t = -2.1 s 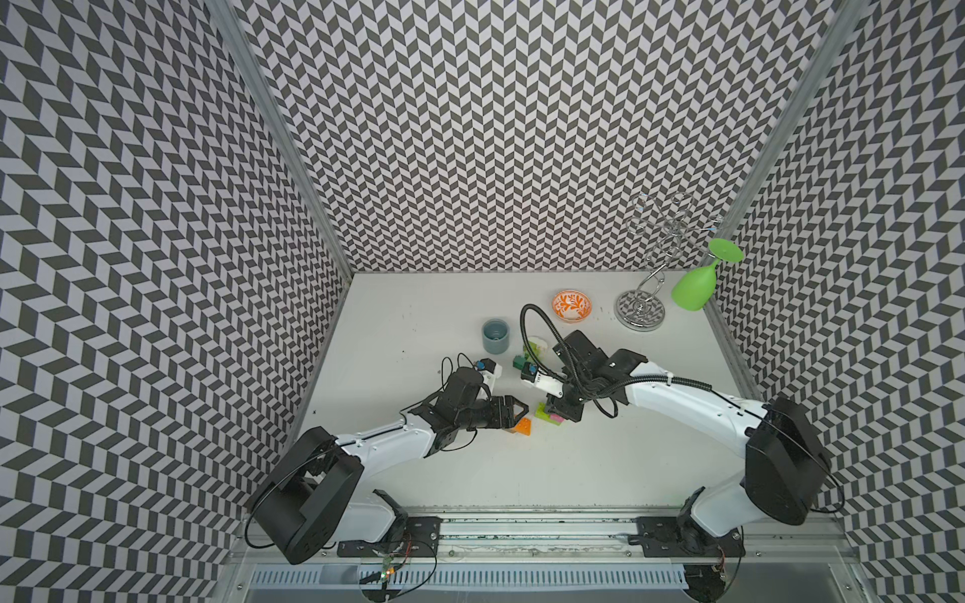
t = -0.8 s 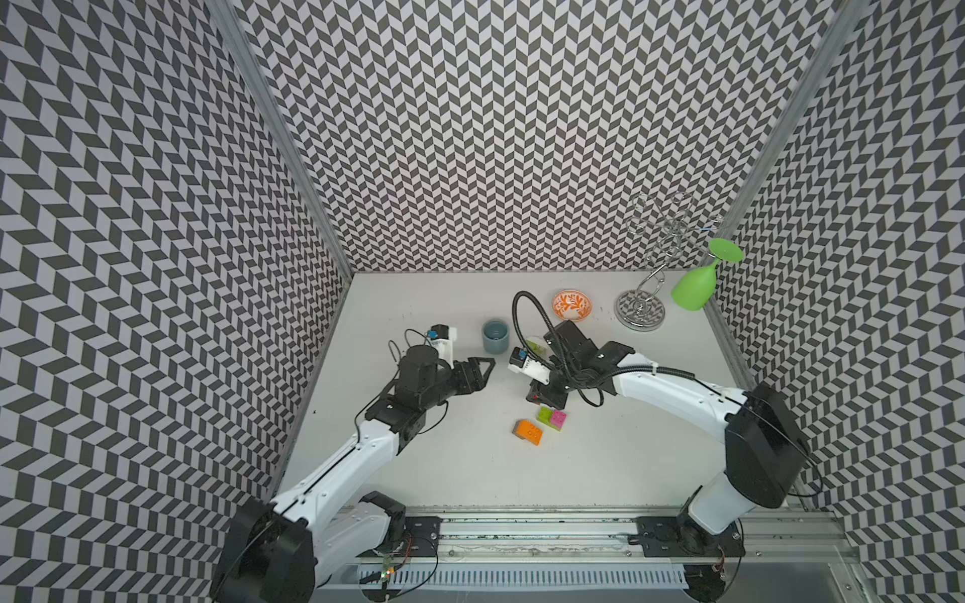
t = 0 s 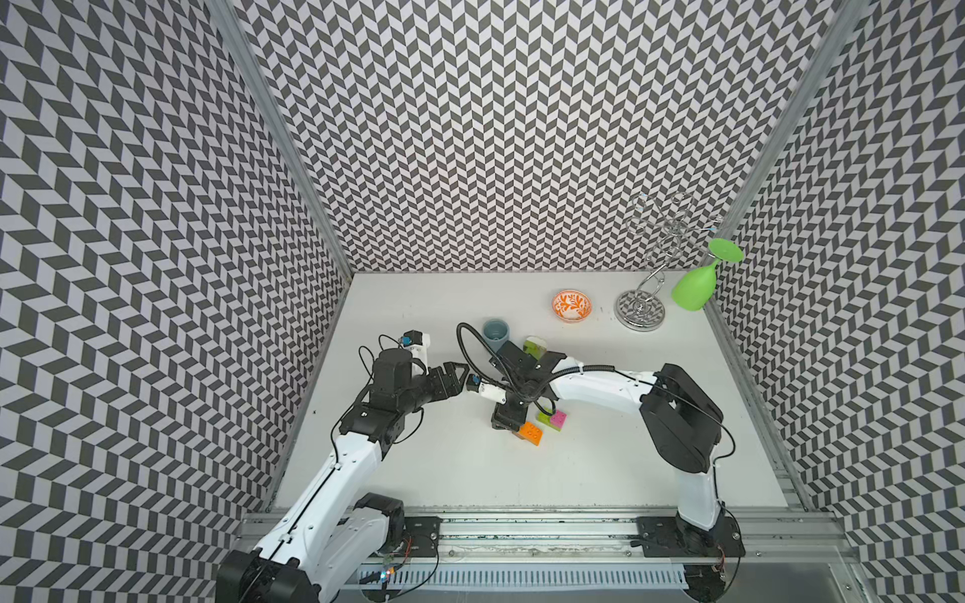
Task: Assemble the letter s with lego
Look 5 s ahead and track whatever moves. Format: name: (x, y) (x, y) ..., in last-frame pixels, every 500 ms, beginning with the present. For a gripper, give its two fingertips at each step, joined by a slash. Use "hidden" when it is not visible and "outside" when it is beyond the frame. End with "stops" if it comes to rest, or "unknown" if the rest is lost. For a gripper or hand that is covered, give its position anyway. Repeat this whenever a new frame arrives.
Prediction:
orange lego brick: (529, 433) (528, 431) (527, 431) (527, 429) (516, 410) (503, 396) (505, 405) (506, 406) (511, 413) (513, 416) (514, 408)
robot's left gripper: (444, 373)/(468, 368) (443, 374)/(468, 368) (443, 373)/(467, 368) (443, 373)/(467, 368) (431, 362)/(455, 357) (415, 361)/(437, 354) stops
robot's right gripper: (494, 426)/(500, 401) (525, 442)/(532, 413) (523, 438)/(530, 413) (523, 436)/(527, 421) (513, 406)/(516, 395) (497, 401)/(500, 391) (501, 411)/(504, 401) (498, 405)/(501, 395) (505, 414)/(509, 404) stops

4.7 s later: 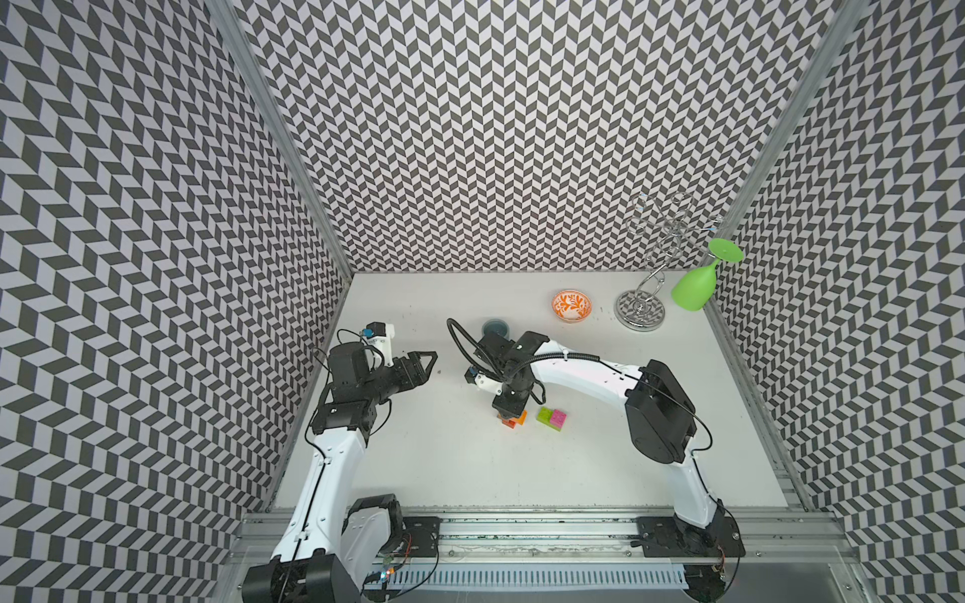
orange lego brick: (513, 416) (515, 404) (518, 392) (539, 394) (553, 401) (553, 403) (554, 406) (555, 409) (552, 410) (535, 414) (519, 419)
small red lego brick: (510, 421) (513, 409) (516, 397) (539, 399) (553, 407) (554, 409) (555, 414) (556, 416) stops
robot's right gripper: (505, 415)/(509, 405) (502, 416)/(506, 407) (503, 405)/(508, 395) (544, 391)/(550, 382) (545, 403)/(550, 393) (547, 402)/(552, 392) (547, 408)/(551, 398) (547, 410)/(551, 400) (546, 410)/(550, 400) (547, 420)/(552, 410) (525, 406)/(529, 396)

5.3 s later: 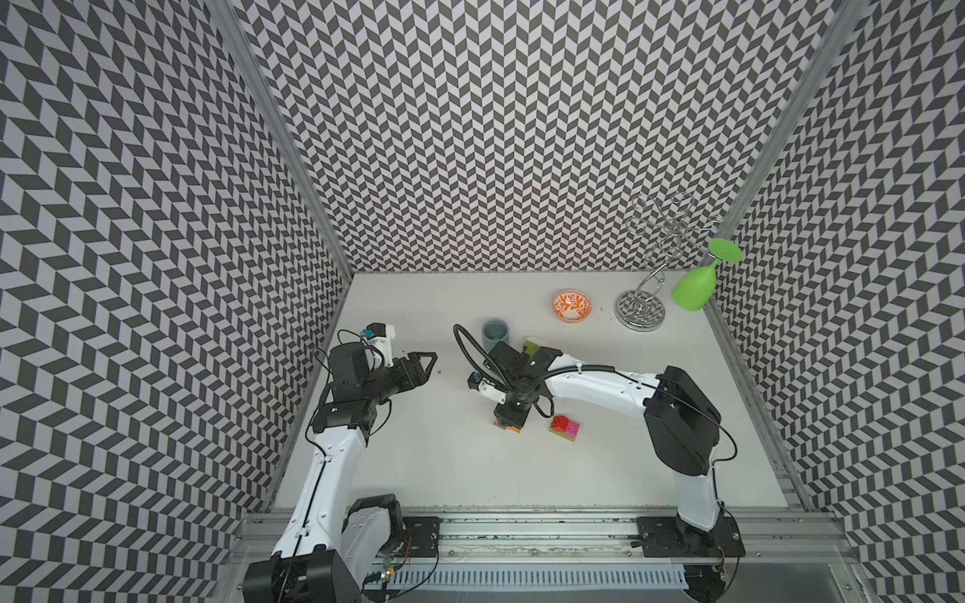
small red lego brick: (559, 424) (559, 424) hidden hidden hidden hidden hidden (534, 422) (518, 441) (510, 452) (510, 452)
robot's right gripper: (502, 421)/(507, 411) (501, 418)/(509, 402) (533, 390)/(544, 369) (549, 425)/(556, 403) (551, 428)/(557, 410) (554, 428)/(558, 414) (556, 427)/(560, 416) (537, 412)/(542, 402) (510, 451)/(514, 440) (505, 465)/(513, 438) (503, 425)/(523, 384)

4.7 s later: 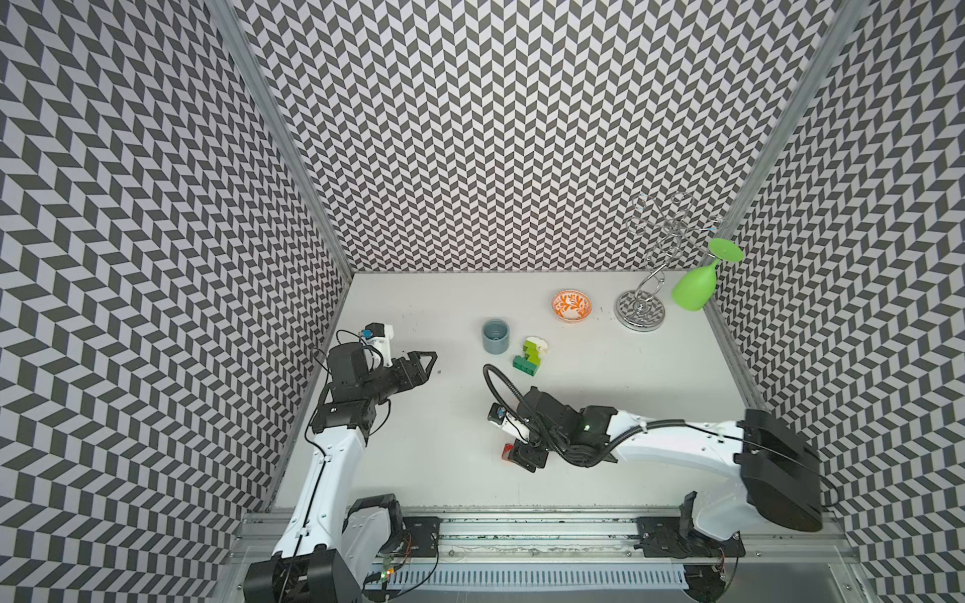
robot's left gripper: (413, 362)/(435, 355) (413, 362)/(435, 355) (414, 363)/(435, 356) (415, 364)/(436, 356) (414, 364)/(436, 356) (425, 364)/(455, 352) (377, 374)/(413, 358) (345, 384)/(381, 364) (379, 348)/(417, 342) stops
robot's right gripper: (505, 456)/(516, 424) (504, 416)/(522, 381) (509, 408)/(524, 381) (508, 425)/(519, 398) (540, 379)/(566, 355) (663, 356)/(704, 365) (641, 355)/(677, 359) (639, 342)/(677, 345) stops

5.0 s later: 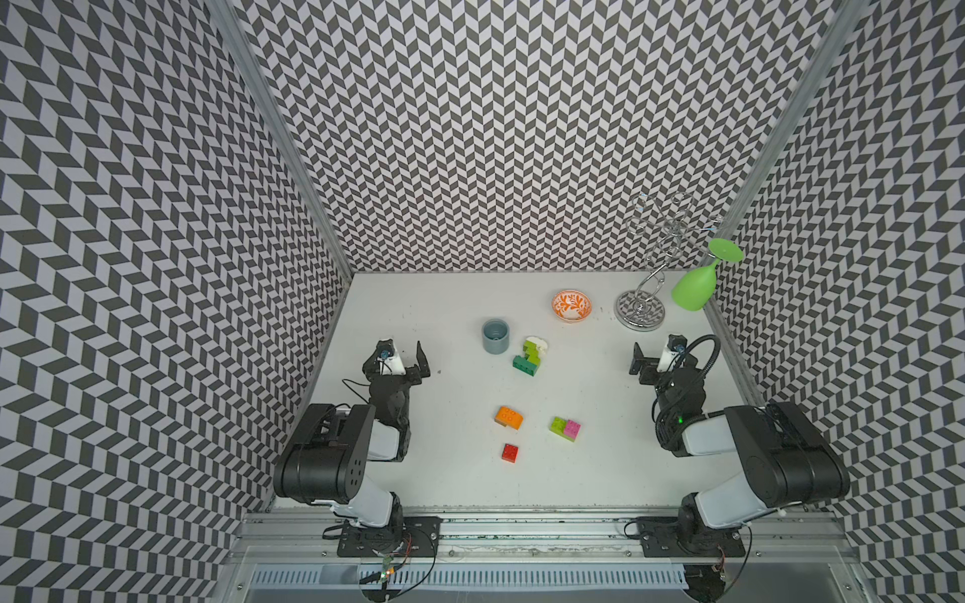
robot's left gripper: (381, 348)/(419, 343) (381, 348)/(419, 343) (381, 348)/(419, 343) (381, 348)/(419, 343) (381, 348)/(419, 343) (382, 348)/(420, 344) (398, 334)/(432, 324) (400, 346)/(436, 336) (384, 364)/(420, 352) stops
robot's right gripper: (638, 344)/(676, 347) (636, 344)/(674, 346) (634, 345)/(671, 345) (632, 345)/(669, 345) (633, 344)/(670, 344) (633, 342)/(669, 342) (575, 328)/(601, 327) (504, 449)/(531, 448) (496, 446)/(521, 448) (485, 431)/(512, 412) (507, 412)/(521, 387)

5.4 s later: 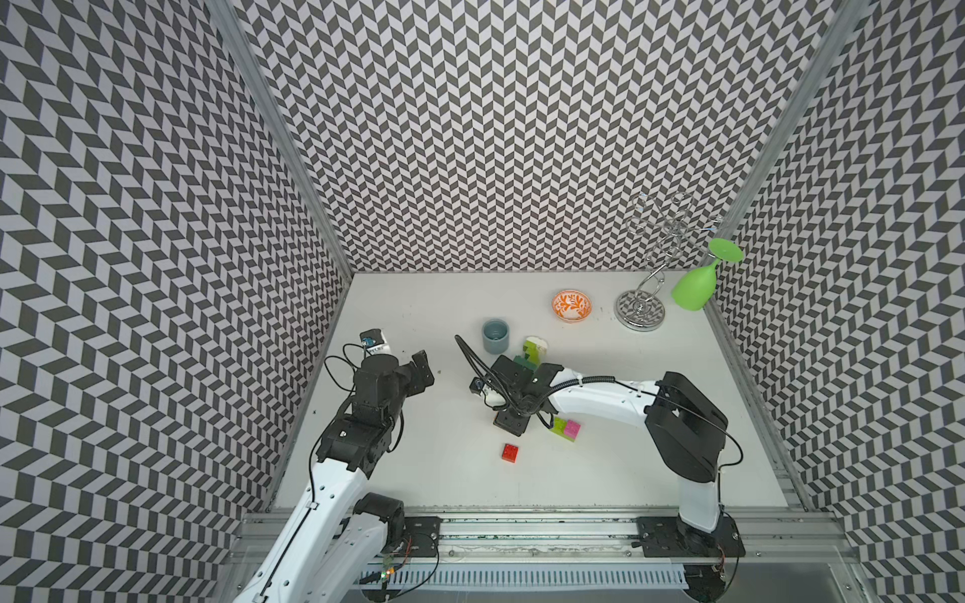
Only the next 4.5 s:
orange lego brick: (508, 418) (513, 415) (513, 436) (514, 448) (513, 449) (512, 450) (511, 452) (511, 452) (511, 452) hidden
robot's right gripper: (503, 424)/(512, 402) (509, 418)/(513, 408) (511, 449)/(514, 437) (512, 453)/(516, 442) (508, 453)/(512, 442) (507, 455)/(512, 443) (507, 456)/(512, 445) (507, 457)/(512, 446) (504, 460)/(515, 433) (505, 463)/(517, 435)

